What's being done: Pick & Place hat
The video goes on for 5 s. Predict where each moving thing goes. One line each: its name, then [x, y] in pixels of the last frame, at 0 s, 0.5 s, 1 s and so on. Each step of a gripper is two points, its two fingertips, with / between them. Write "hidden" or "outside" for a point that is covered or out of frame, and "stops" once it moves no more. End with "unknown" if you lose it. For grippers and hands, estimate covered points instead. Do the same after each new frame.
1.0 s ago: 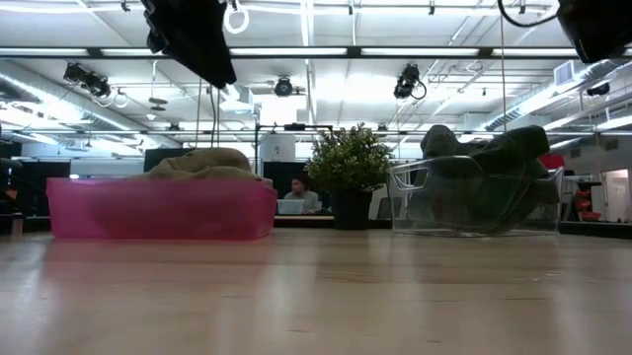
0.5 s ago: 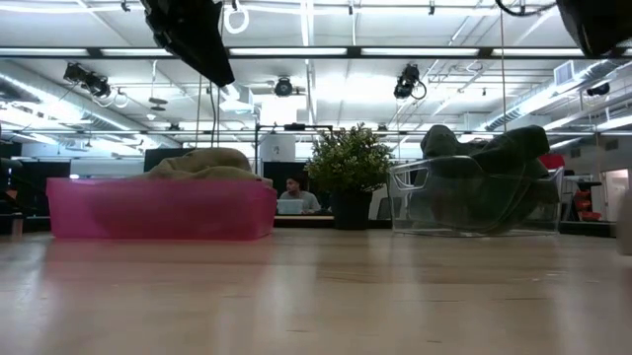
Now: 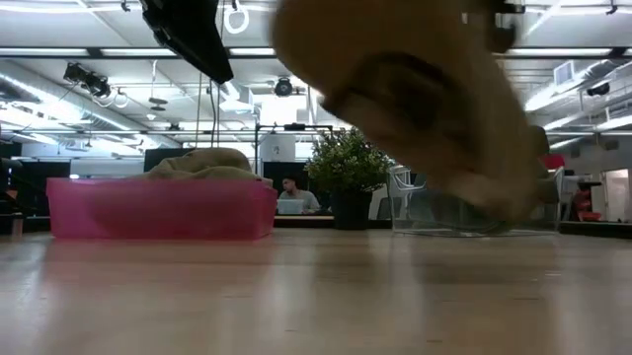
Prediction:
tan cap: [410, 94] [331, 100] [252, 105] [183, 108] [201, 141] [172, 151] [141, 171] [141, 170] [144, 168] [161, 145] [175, 139]
robot's left gripper: [224, 81]/[229, 78] [217, 5]/outside outside [205, 5]/[205, 5] [196, 12]/[197, 11] [187, 46]/[187, 46] [142, 143]/[142, 143] [147, 105]/[153, 106] [126, 144]/[147, 148] [166, 110]/[166, 110] [178, 116]/[178, 116]
robot's right gripper: [429, 44]/[430, 45] [275, 35]/[276, 36] [230, 89]/[231, 90] [206, 62]/[206, 64] [230, 123]/[232, 126] [225, 93]/[234, 103] [307, 24]/[311, 30] [329, 36]/[330, 39] [334, 42]/[336, 45] stops

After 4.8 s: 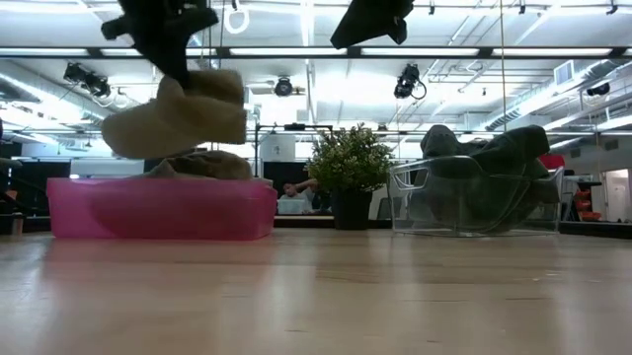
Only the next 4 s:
tan cap: [181, 114] [166, 177] [168, 172] stops
robot's left gripper: [185, 85]/[185, 86] [179, 167]/[180, 167] [176, 146]/[181, 147] [157, 44]/[161, 43] [146, 69]/[146, 67] [153, 55]/[152, 53] [152, 30]/[149, 28] [149, 37]/[146, 34] [151, 61]/[148, 59]
robot's right gripper: [334, 43]/[336, 45] [335, 44]/[337, 46] [347, 25]/[348, 28] outside outside [498, 21]/[493, 26] [517, 36]/[512, 41] [517, 49]/[512, 53] [517, 66]/[512, 70]

